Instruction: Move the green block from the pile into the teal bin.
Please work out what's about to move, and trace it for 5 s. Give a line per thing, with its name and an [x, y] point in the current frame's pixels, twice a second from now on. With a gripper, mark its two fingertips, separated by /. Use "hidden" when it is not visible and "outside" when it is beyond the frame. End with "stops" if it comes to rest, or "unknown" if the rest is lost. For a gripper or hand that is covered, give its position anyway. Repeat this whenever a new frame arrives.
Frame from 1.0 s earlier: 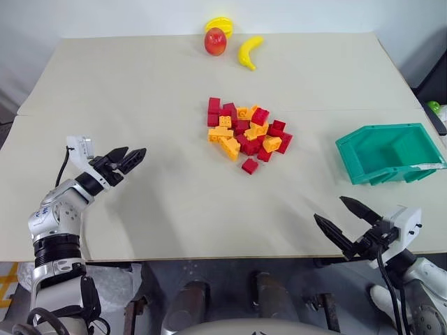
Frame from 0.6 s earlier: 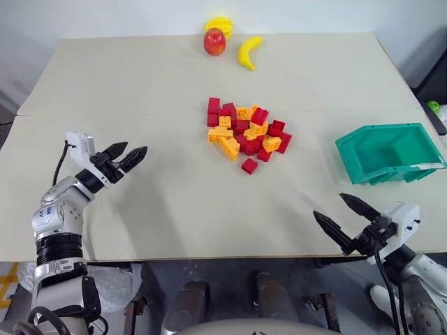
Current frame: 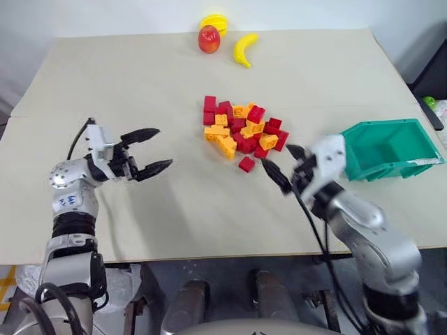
green block: hidden hidden hidden [234, 118] [239, 118] [251, 119] [250, 119] [248, 118] [239, 117] [236, 117] [235, 115]
small red block: [256, 114] hidden hidden [305, 102] [317, 94] [332, 103] [330, 103] hidden [318, 98] [314, 97] [312, 96]
square red block: [275, 124] [267, 123] [260, 121] [282, 120] [294, 126] [306, 129] [304, 128] [303, 128] hidden hidden hidden
long red block: [277, 137] [270, 135] [264, 133] hidden hidden [288, 137] [286, 137] [285, 136] [276, 134] hidden hidden
orange block: [268, 142] hidden hidden hidden [273, 154] [284, 155] [282, 154] [281, 153] [273, 151] [271, 151] [269, 151]
orange block: [256, 126] hidden hidden hidden hidden [290, 113] [288, 113] hidden hidden [275, 110] [272, 109]
orange block: [249, 110] [241, 107] hidden hidden hidden [277, 112] [275, 112] [275, 110] [263, 108] hidden hidden
square red block: hidden hidden hidden hidden hidden [263, 108] [261, 108] [260, 107] [251, 106] [248, 106] [245, 105]
left gripper: [160, 131]/[173, 161] [167, 129]/[178, 162] [171, 126]/[184, 158] [168, 126]/[183, 157] [168, 127]/[182, 158] [169, 132]/[182, 163] [170, 131]/[182, 162] [176, 130]/[190, 161] [172, 134]/[187, 164] [170, 133]/[186, 163] [168, 131]/[184, 161]
right gripper: [261, 158]/[286, 145] [224, 134]/[243, 126] [226, 124]/[242, 117] [255, 132]/[267, 119] [274, 144]/[289, 125] [305, 161]/[328, 137] [313, 149]/[341, 125] [251, 111]/[270, 98] [235, 121]/[250, 110] [226, 120]/[242, 111] [227, 119]/[238, 111]

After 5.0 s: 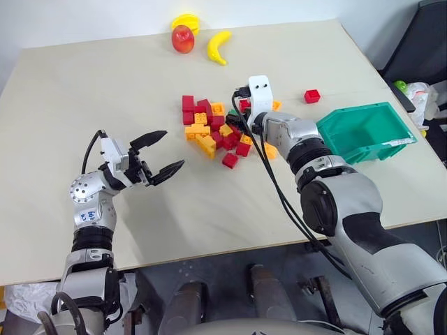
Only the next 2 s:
green block: [235, 115] [254, 99] hidden hidden hidden
small red block: [312, 96] [325, 98] [332, 101] [335, 102] [341, 105]
long red block: hidden [281, 135] [286, 137] [291, 137] [295, 138]
orange block: [269, 151] [278, 151] [283, 153] [287, 154] [291, 155]
orange block: [272, 109] hidden [288, 112] [293, 113] [298, 114]
orange block: hidden [270, 107] hidden hidden [284, 112]
square red block: [245, 105] hidden [262, 107] [266, 108] [271, 109]
left gripper: [168, 131]/[184, 161] [183, 130]/[198, 161] [203, 128]/[216, 157] [212, 124]/[226, 150] [204, 125]/[218, 149]
right gripper: [227, 119]/[238, 111] [245, 105]/[258, 93] [278, 127]/[297, 108] [304, 140]/[328, 117] [302, 168]/[323, 142]

